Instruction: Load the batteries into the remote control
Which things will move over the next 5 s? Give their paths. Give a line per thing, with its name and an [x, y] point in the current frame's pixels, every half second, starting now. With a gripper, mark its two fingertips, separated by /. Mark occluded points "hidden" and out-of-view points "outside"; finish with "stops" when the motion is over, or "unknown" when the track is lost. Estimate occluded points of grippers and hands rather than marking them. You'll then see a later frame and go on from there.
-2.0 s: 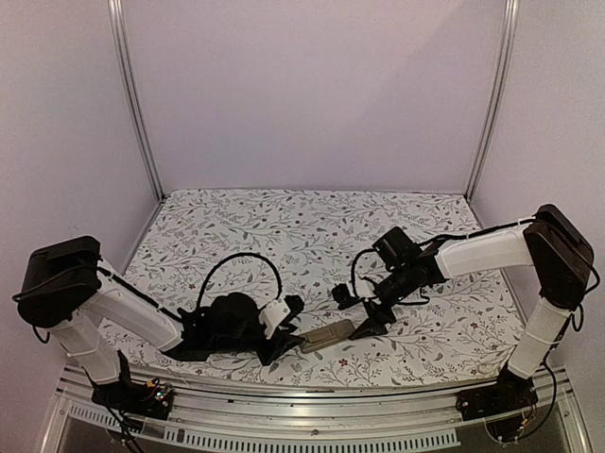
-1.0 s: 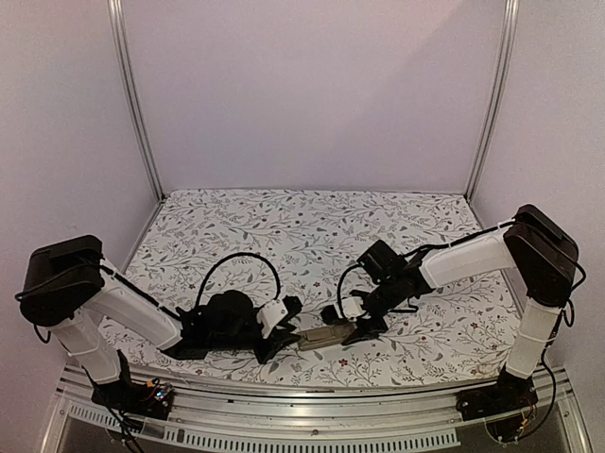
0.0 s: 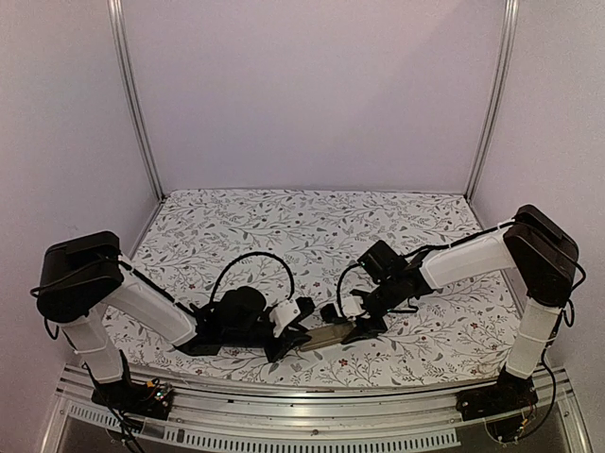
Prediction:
robot's left gripper: [307, 331]/[310, 338] [301, 317]/[307, 330] [259, 287]/[283, 308] [237, 284]/[268, 301] [236, 286]/[268, 304] [236, 285]/[268, 304] [235, 284]/[267, 303] [233, 284]/[265, 303] [223, 276]/[256, 294] [238, 286]/[269, 310] [250, 284]/[278, 314]
robot's right gripper: [343, 342]/[336, 323] [342, 342]/[334, 317] [314, 292]/[314, 291] [312, 330]/[312, 330] [312, 334]/[312, 334] [306, 318]/[306, 318] [317, 335]/[317, 335] [308, 327]/[312, 298] [313, 355]/[306, 317] [337, 344]/[331, 308] [343, 346]/[337, 317]

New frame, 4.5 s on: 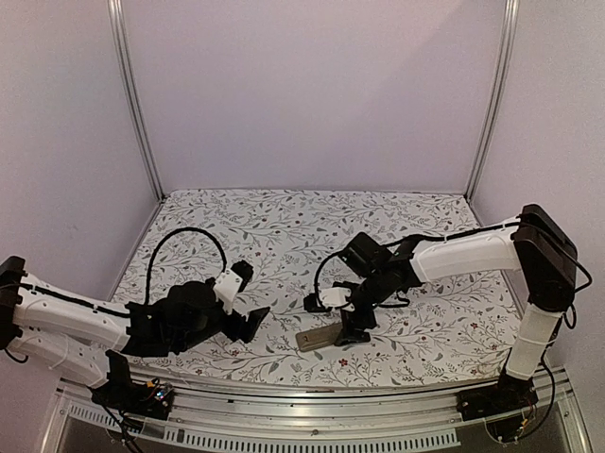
grey and white remote control: [326, 336] [326, 335] [325, 335] [320, 326] [312, 311] [311, 306] [313, 304] [317, 305] [315, 302] [310, 283] [304, 256]
robot's left gripper: [238, 286]/[269, 310] [250, 284]/[278, 314] [251, 282]/[278, 313] [253, 285]/[279, 321] [267, 292]/[284, 336] [285, 290]/[292, 329] [297, 287]/[299, 310] [299, 297]/[299, 306] [300, 297]/[301, 306] [299, 286]/[304, 295] [296, 262]/[305, 268]
robot's right gripper: [337, 344]/[331, 308] [343, 346]/[337, 317] [342, 342]/[338, 325] [331, 328]/[330, 313] [326, 322]/[330, 309] [322, 316]/[328, 307] [319, 313]/[325, 304] [320, 313]/[326, 304] [314, 304]/[326, 283] [320, 236]/[343, 215] [318, 216]/[340, 203]

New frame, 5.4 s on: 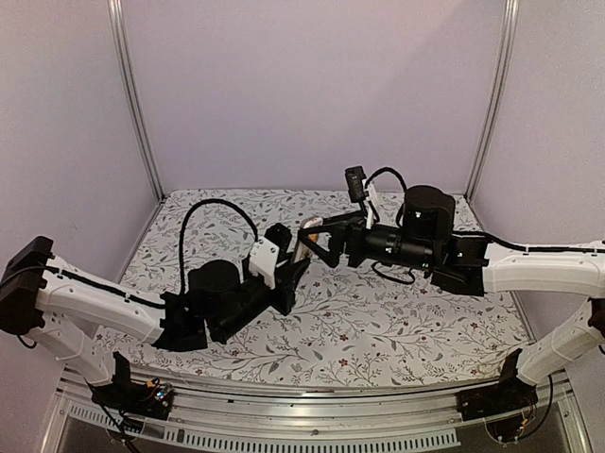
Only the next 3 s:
grey and white remote control: [303, 248] [303, 248] [303, 249] [334, 244] [372, 293] [377, 308] [376, 308]
robot's left gripper: [298, 254]/[306, 259] [297, 253]/[306, 259] [290, 247]/[317, 264] [265, 233]/[306, 260] [229, 234]/[272, 257] [227, 238]/[270, 260] [219, 236]/[263, 257]
robot's right gripper: [300, 233]/[323, 223] [294, 249]/[307, 243] [295, 248]/[308, 241] [331, 234]/[346, 232] [362, 288]/[377, 285] [365, 310]/[381, 305] [352, 303]/[383, 293]

